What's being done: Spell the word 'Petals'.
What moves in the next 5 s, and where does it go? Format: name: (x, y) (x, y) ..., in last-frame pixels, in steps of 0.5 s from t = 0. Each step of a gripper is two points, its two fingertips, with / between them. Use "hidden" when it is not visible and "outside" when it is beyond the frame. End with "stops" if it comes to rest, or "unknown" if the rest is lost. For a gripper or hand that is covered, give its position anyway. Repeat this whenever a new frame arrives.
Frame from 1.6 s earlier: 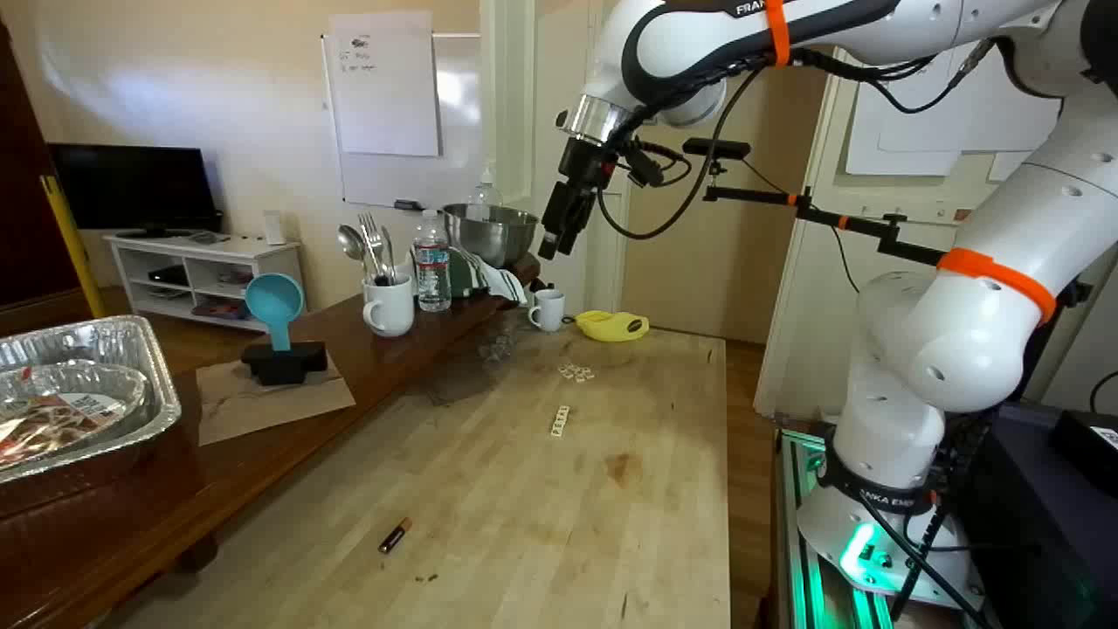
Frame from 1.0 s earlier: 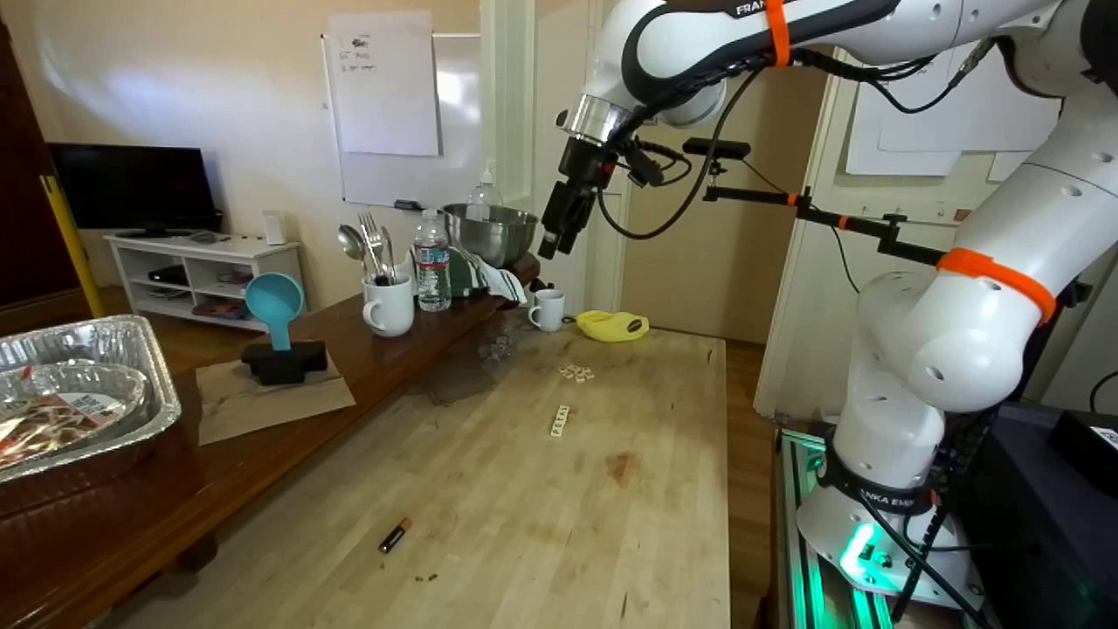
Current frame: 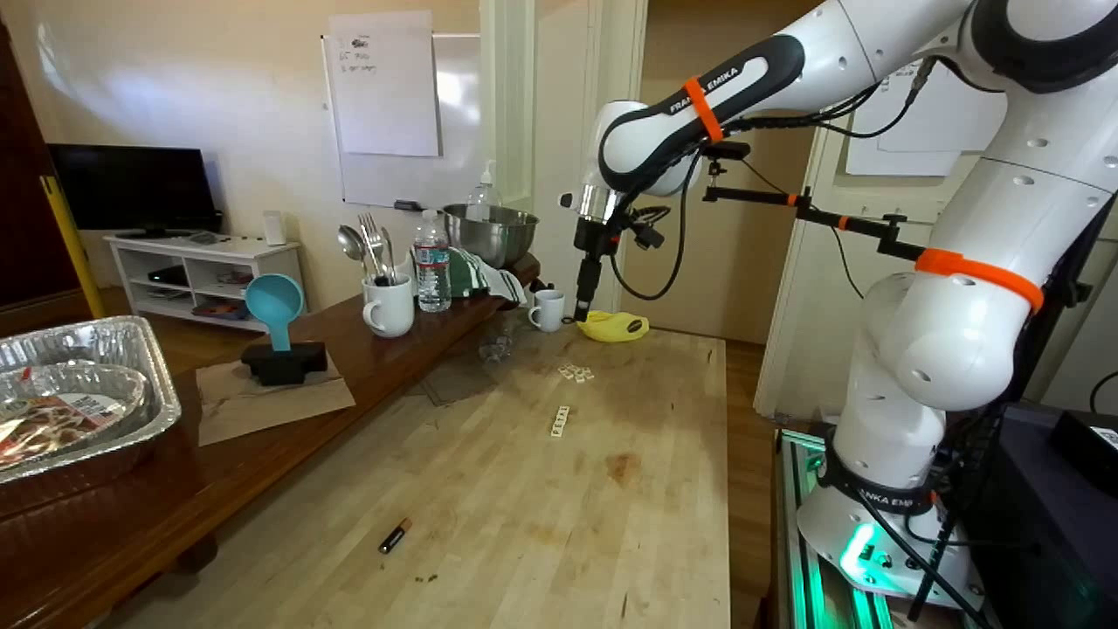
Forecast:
gripper: (583, 307)/(581, 320) (573, 323)/(570, 339) (573, 323)/(570, 339) (571, 329)/(570, 347) (569, 341)/(567, 355) (563, 349)/(562, 353) (564, 359)/(564, 359) (568, 362)/(568, 362) (564, 363)/(564, 364) stops

